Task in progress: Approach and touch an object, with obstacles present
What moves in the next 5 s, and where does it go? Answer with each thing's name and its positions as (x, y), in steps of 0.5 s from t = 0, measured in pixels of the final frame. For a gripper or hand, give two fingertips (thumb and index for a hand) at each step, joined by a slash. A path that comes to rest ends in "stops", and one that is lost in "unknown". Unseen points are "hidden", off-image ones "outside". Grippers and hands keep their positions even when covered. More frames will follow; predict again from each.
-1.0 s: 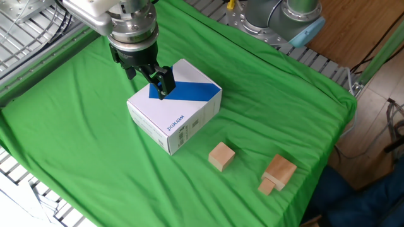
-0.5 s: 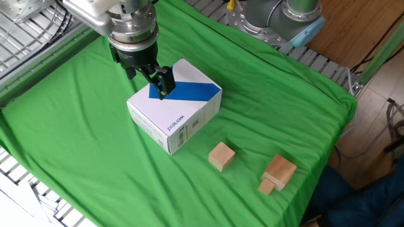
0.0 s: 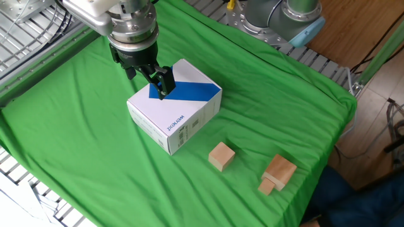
human hand: outside outside outside outside (309, 126)/(302, 128) (312, 127)/(308, 130) stops
gripper: (162, 94)/(135, 76) (153, 89)/(153, 88) (160, 88)/(159, 88) (170, 92)/(169, 91) (187, 99)/(186, 98) (187, 98)/(187, 97) (189, 100)/(189, 99) (186, 103)/(185, 103) (185, 105)/(185, 105) (194, 116)/(193, 116) (201, 130)/(201, 129)

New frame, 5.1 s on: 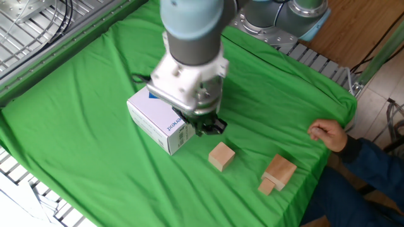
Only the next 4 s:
medium wooden cube: (222, 156) (222, 156) (222, 156) (222, 156) (222, 156) (226, 156) (230, 156) stops
gripper: (202, 130)/(201, 130) (206, 138)/(205, 137) (206, 143)/(205, 143) (207, 148)/(207, 148) (208, 151)/(207, 151) (212, 154)/(211, 154) (220, 155)/(220, 155) (200, 146)/(199, 145) (190, 129)/(189, 129)

